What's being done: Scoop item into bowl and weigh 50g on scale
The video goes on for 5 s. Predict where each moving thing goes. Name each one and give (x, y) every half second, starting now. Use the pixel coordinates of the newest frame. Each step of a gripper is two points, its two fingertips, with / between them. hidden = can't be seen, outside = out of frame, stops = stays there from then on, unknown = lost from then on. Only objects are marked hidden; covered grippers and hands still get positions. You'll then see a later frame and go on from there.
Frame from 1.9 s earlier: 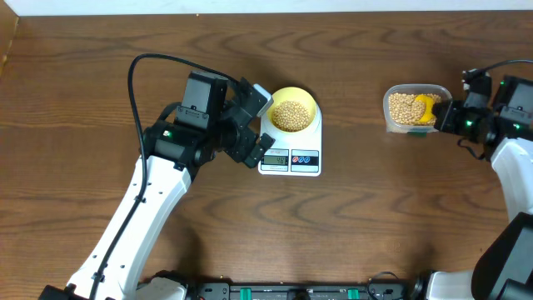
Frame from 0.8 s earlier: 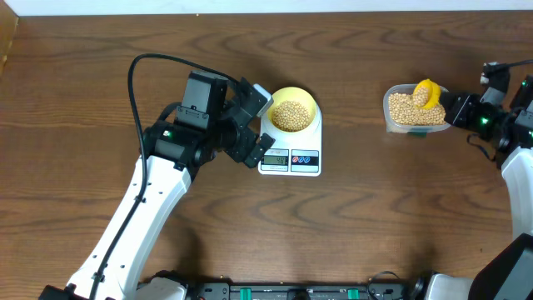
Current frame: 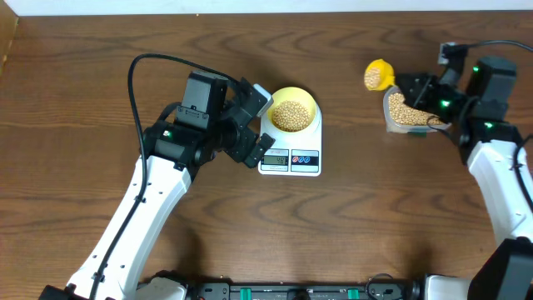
yellow plastic scoop: (385, 77) (350, 78) (338, 80) (325, 82) (316, 83) (310, 85) (310, 85) (309, 86) (309, 86) (309, 86) (333, 80)
robot's right gripper: (395, 77)/(395, 77) (360, 79)/(360, 79) (339, 81)/(339, 81) (328, 83)/(328, 83) (328, 83)/(328, 83) (321, 86)/(321, 86) stops

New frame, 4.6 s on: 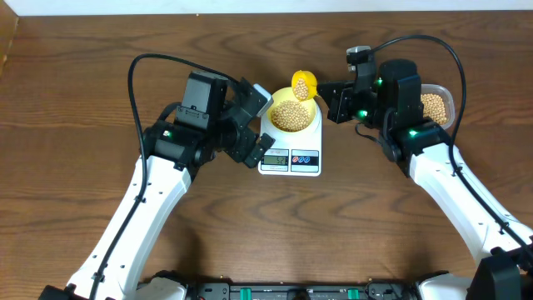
yellow plastic scoop: (309, 86) (339, 79) (370, 72) (402, 70) (440, 91) (441, 97) (435, 97) (397, 96) (351, 94) (305, 93) (300, 100)
robot's right gripper: (319, 87)/(319, 87) (320, 86)/(320, 86) (365, 68)/(365, 68) (418, 73)/(418, 73) (453, 92)/(453, 92) (449, 97)/(449, 97) (436, 100)/(436, 100) (417, 68)/(417, 68) (347, 71)/(347, 71) (305, 91)/(305, 91) (308, 104)/(308, 104)

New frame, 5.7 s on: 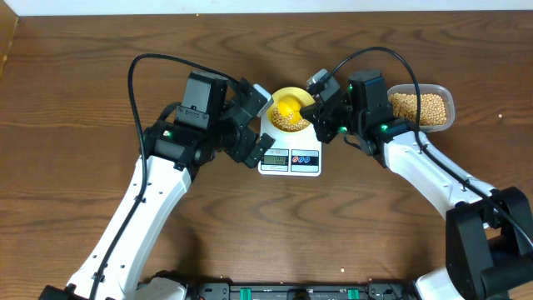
yellow plastic scoop: (293, 109) (291, 100) (299, 98) (304, 97) (304, 97) (303, 96) (302, 99) (299, 101) (294, 103) (290, 108) (293, 109)
robot's right gripper: (302, 112)/(302, 112) (302, 102)/(302, 102) (312, 99)/(312, 99) (314, 98)/(314, 98) (314, 98)/(314, 98) (313, 98)/(313, 98) (309, 101)/(309, 101) (308, 102)/(308, 102) (299, 111)/(299, 111) (299, 117)/(299, 117) (305, 115)/(305, 115)

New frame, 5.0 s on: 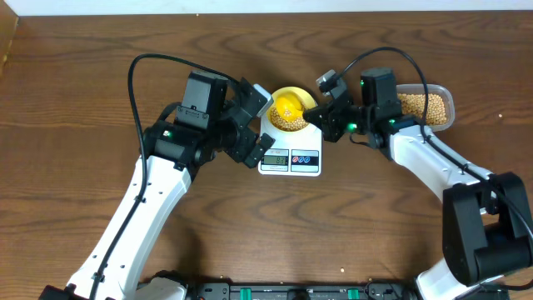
yellow plastic scoop: (293, 109) (293, 103) (293, 95) (305, 80) (349, 69) (404, 67) (427, 79) (435, 88) (432, 92) hidden hidden
robot's right gripper: (305, 115)/(305, 115) (307, 106)/(307, 106) (307, 104)/(307, 104) (315, 90)/(315, 90) (360, 73)/(360, 73) (418, 78)/(418, 78) (443, 97)/(443, 97) (432, 97)/(432, 97) (436, 102)/(436, 102) (423, 105)/(423, 105) (416, 115)/(416, 116)

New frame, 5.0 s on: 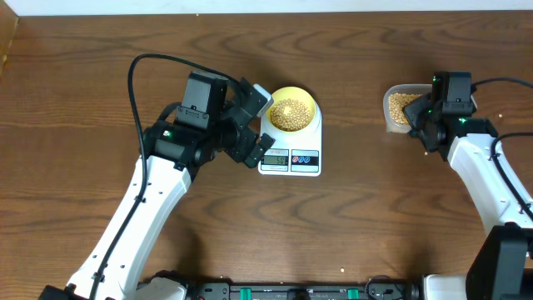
robot's right gripper: (416, 115)/(416, 116) (406, 98)/(425, 133) (411, 91)/(447, 114) (411, 95)/(456, 104) stops

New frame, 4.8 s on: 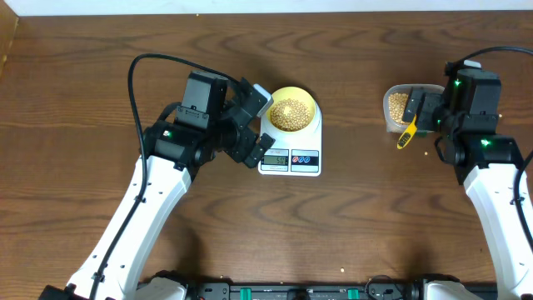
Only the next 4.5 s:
robot's left gripper: (241, 114)/(272, 142) (241, 114)/(272, 142) (241, 114)/(272, 142) (240, 120)/(270, 148) (241, 129)/(271, 156) (238, 142)/(269, 168) (234, 152)/(267, 176) (227, 161)/(261, 183) (217, 163)/(253, 182) (211, 168)/(247, 185)

